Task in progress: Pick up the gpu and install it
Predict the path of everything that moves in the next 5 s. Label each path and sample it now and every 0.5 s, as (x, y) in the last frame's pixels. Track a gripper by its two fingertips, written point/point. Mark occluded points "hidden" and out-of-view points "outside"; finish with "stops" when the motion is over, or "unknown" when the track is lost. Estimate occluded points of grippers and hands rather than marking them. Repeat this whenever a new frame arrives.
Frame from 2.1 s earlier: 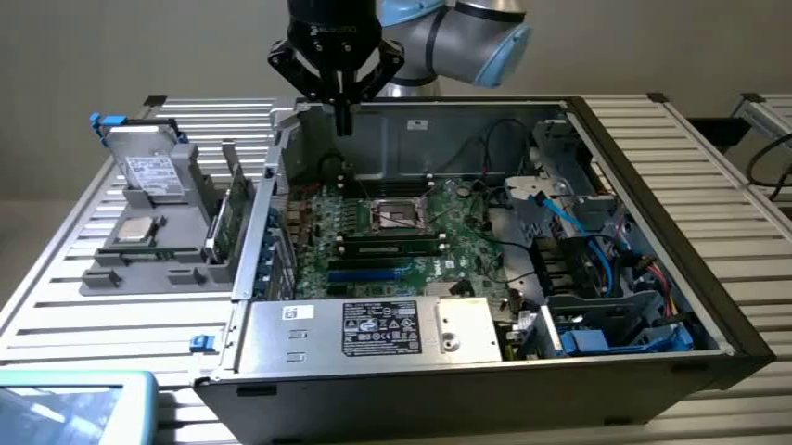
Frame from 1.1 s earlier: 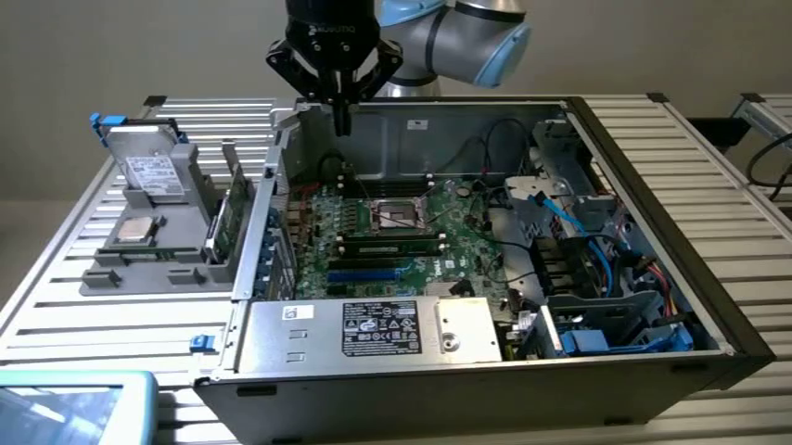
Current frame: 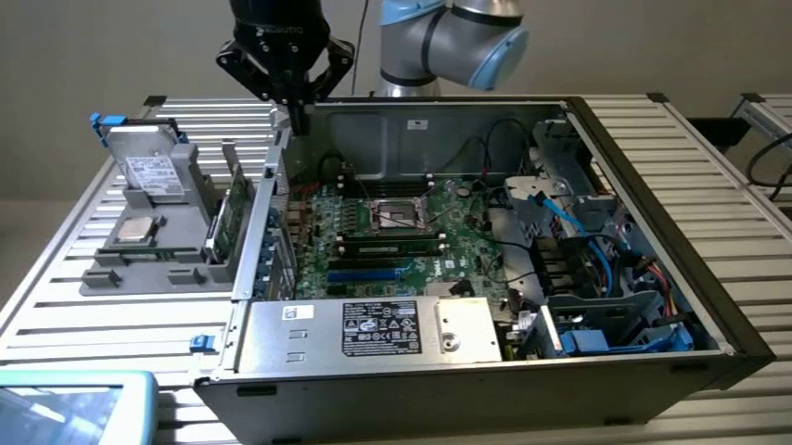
gripper: (304, 129)/(302, 129) (283, 129)/(281, 129) (263, 129)/(261, 129) (242, 130)/(241, 130) (222, 132)/(220, 132) (205, 136)/(204, 136) (201, 139)/(199, 139) stops

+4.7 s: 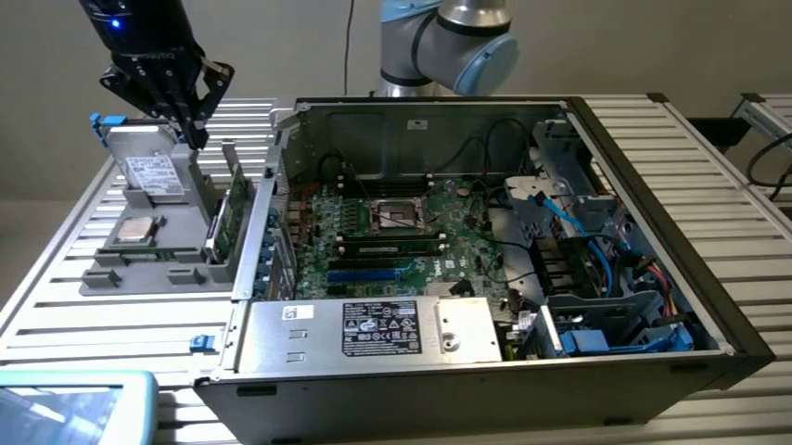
gripper: (200, 143)/(198, 142) (201, 143)/(198, 143) (209, 142)/(189, 142) (212, 144)/(183, 144) (210, 148)/(181, 148) (211, 151)/(182, 151) (211, 158)/(183, 157) (213, 164)/(185, 164) (214, 170)/(186, 170) (214, 176)/(186, 175) (217, 180)/(190, 180)

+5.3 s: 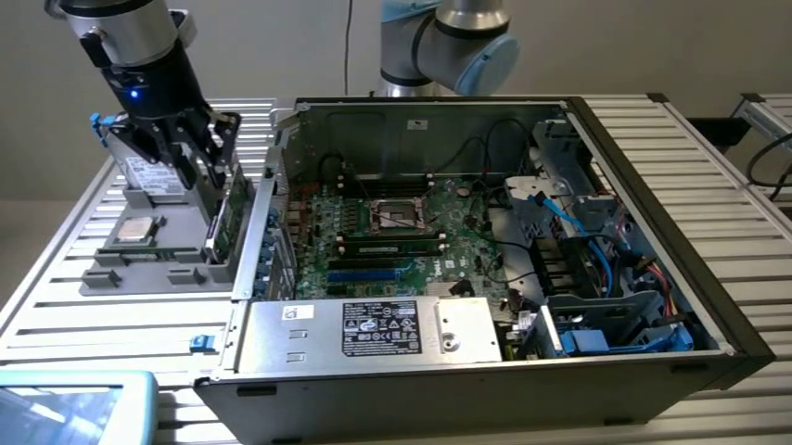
gripper: (220, 183)/(192, 182) (222, 187)/(195, 187) (224, 189)/(197, 189) (226, 193)/(199, 193) (227, 198)/(201, 198) (228, 202)/(202, 202) (230, 204)/(204, 205) (231, 209)/(206, 209) (233, 212)/(208, 212) stops

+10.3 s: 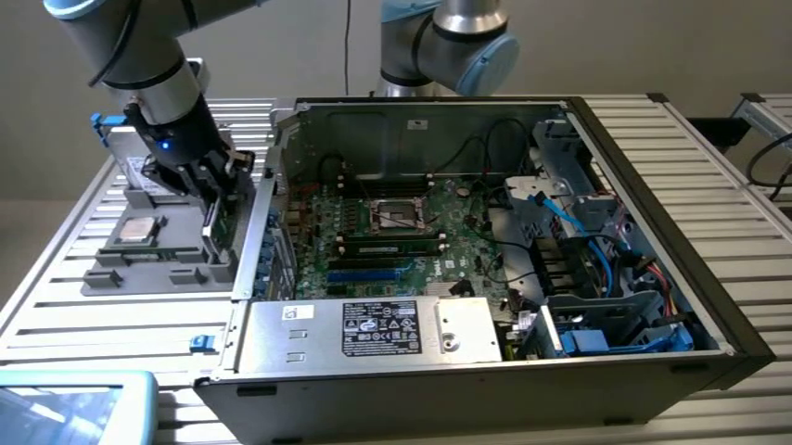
green graphics card: (223, 204) (217, 194) (212, 184) (207, 173) (202, 161) (198, 147) (195, 131) (193, 114) (196, 100) (205, 92) (219, 90)
gripper: (231, 208)/(217, 209) (226, 196)/(212, 197) (221, 184)/(207, 184) (216, 170)/(202, 171) (211, 156)/(196, 157) (206, 141)/(190, 142) (204, 125)/(187, 126) (202, 108)/(185, 108) (207, 91)/(190, 92) (215, 82)/(197, 82) (230, 80)/(211, 79)

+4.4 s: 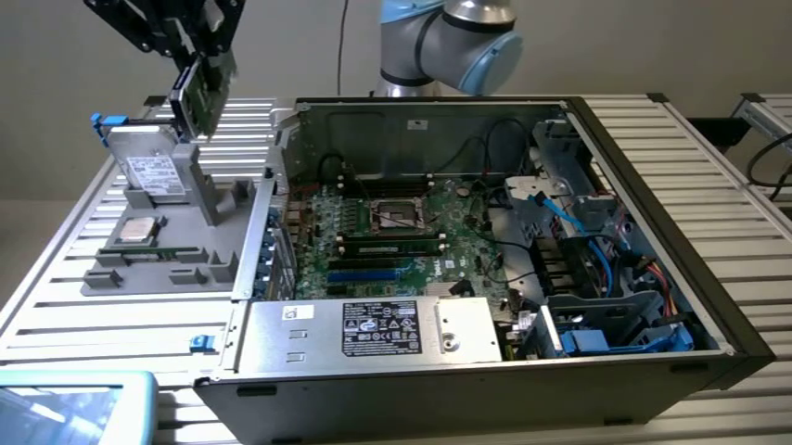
green graphics card: (202, 93) (216, 90) (230, 90) (243, 91) (255, 93) (270, 96) (289, 97) (312, 98) (335, 99) (359, 100) (383, 102)
gripper: (213, 84)/(195, 84) (227, 80)/(208, 80) (241, 79)/(222, 79) (254, 81)/(235, 80) (266, 83)/(248, 82) (280, 86)/(261, 85) (300, 88)/(281, 87) (322, 88)/(304, 87) (345, 89)/(326, 88) (368, 89)/(349, 88) (388, 89)/(370, 88)

